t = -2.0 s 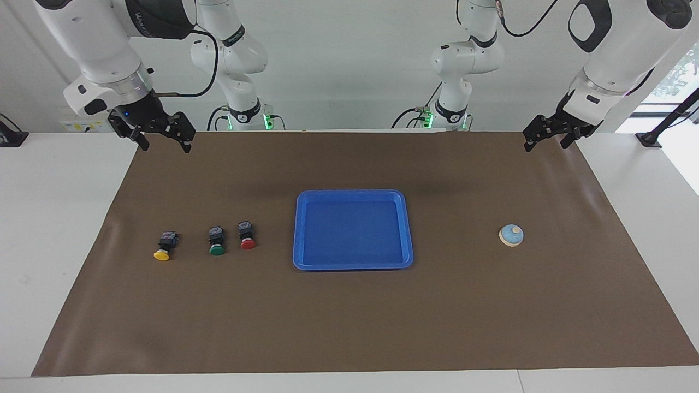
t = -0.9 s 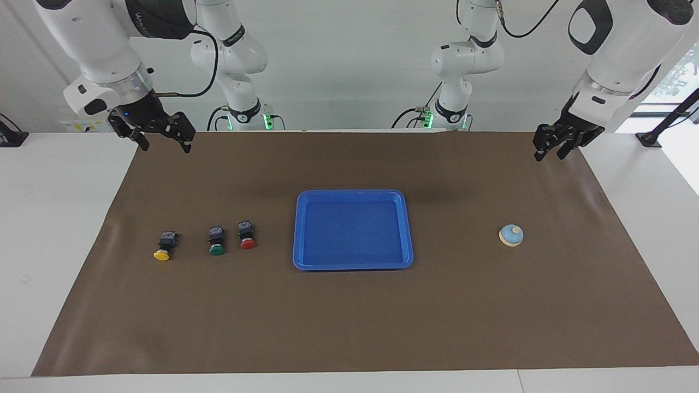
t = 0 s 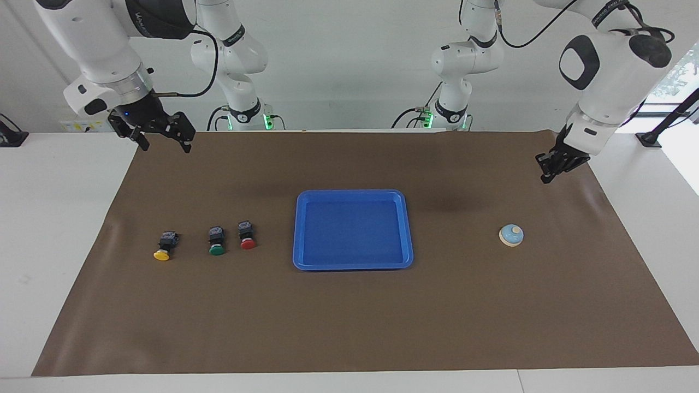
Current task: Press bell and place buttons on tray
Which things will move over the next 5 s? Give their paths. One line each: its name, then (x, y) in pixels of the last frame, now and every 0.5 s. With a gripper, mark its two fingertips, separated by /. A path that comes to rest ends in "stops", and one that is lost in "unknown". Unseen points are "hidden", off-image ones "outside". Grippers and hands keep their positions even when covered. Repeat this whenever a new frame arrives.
left gripper: (145, 150)/(188, 152) (145, 150)/(188, 152) (145, 150)/(188, 152) (145, 150)/(188, 152) (145, 150)/(188, 152) (145, 150)/(188, 152) (145, 150)/(187, 152) (126, 159)/(168, 161) (117, 199)/(157, 201) (131, 231)/(168, 234) (144, 239)/(177, 243)
right gripper: (544, 182)/(547, 182) (526, 220)/(529, 220) (520, 226)/(524, 226) (515, 228)/(519, 228) (514, 227)/(518, 227) (516, 202)/(531, 201) (514, 174)/(542, 172) (511, 160)/(546, 157) stops

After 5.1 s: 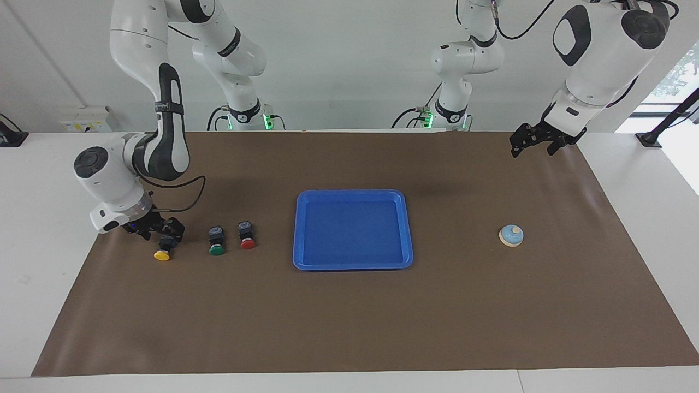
yellow push button: (165, 246) (166, 246) (176, 247) (231, 240) (279, 232) (324, 225) stops
left gripper: (147, 239)/(179, 242) (154, 242)/(181, 244) (169, 243)/(184, 244) (224, 236)/(240, 237) (272, 228)/(288, 229) (317, 221)/(333, 222) (299, 217)/(334, 222) (208, 228)/(245, 227) (185, 237)/(223, 232) (187, 237)/(224, 233) (194, 239)/(229, 234)

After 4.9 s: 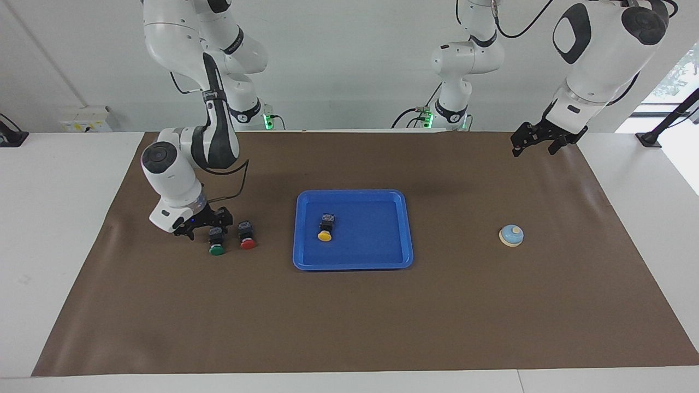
green push button: (216, 240) (216, 240) (215, 241) (223, 240) (279, 227) (346, 224) (359, 225) (356, 230) stops
left gripper: (192, 239)/(227, 234) (199, 240)/(233, 235) (205, 242)/(231, 238) (216, 237)/(231, 236) (271, 224)/(287, 222) (338, 222)/(354, 221) (350, 223)/(367, 222) (338, 225)/(368, 226) (296, 229)/(332, 228) (242, 233)/(278, 229) (233, 235)/(267, 227)

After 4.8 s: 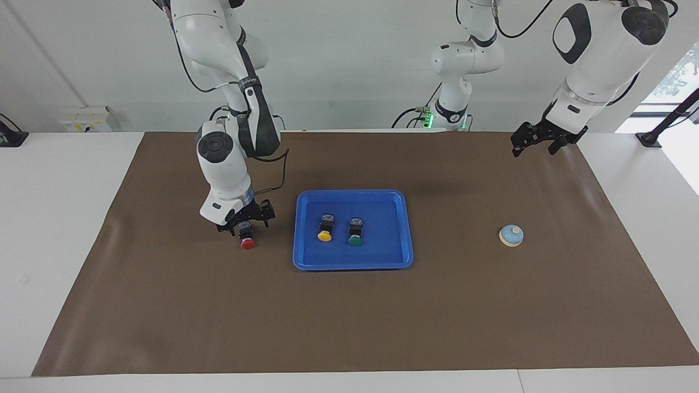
red push button: (246, 235) (246, 235) (246, 235) (248, 235) (255, 235) (332, 218) (369, 220) (380, 224) stops
left gripper: (233, 235)/(268, 227) (234, 235)/(267, 227) (235, 236)/(264, 229) (240, 233)/(256, 229) (248, 231)/(263, 229) (324, 213)/(341, 212) (361, 216)/(377, 215) (372, 221)/(389, 220) (363, 222)/(391, 223) (314, 209)/(352, 209) (199, 169)/(244, 164)

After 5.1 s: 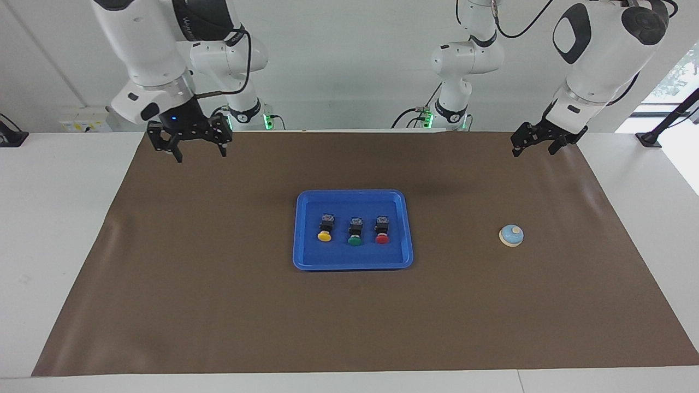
left gripper: (179, 162)/(225, 156) (152, 165)/(197, 161) (143, 165)/(187, 161) (149, 163)/(193, 160) (154, 163)/(197, 160) (157, 160)/(199, 158) (154, 152)/(198, 150) stops
right gripper: (516, 156)/(552, 154) (516, 156)/(552, 154) (516, 156)/(552, 154) (516, 157)/(552, 155) (516, 158)/(552, 156) (521, 162)/(551, 160) (536, 173)/(546, 172) (529, 204)/(533, 204) (519, 223)/(522, 223) (514, 229)/(517, 229) (516, 222)/(520, 222)

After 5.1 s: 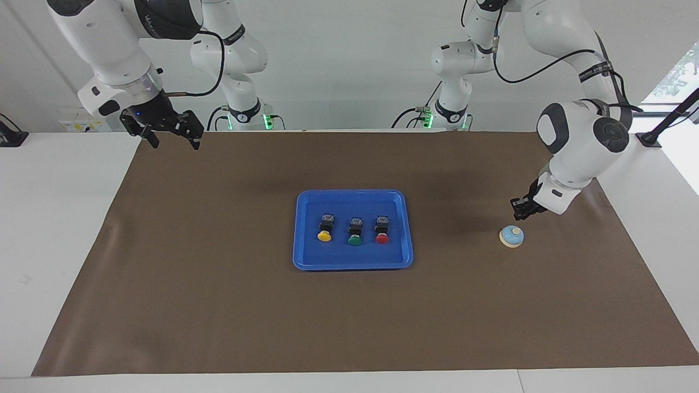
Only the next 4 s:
right gripper: (517, 219)/(521, 218) (504, 184)/(535, 180) (500, 166)/(533, 161) (499, 159)/(533, 155) (500, 159)/(534, 155) (499, 159)/(533, 155) (498, 159)/(533, 155) (499, 159)/(534, 155) (503, 156)/(540, 152)

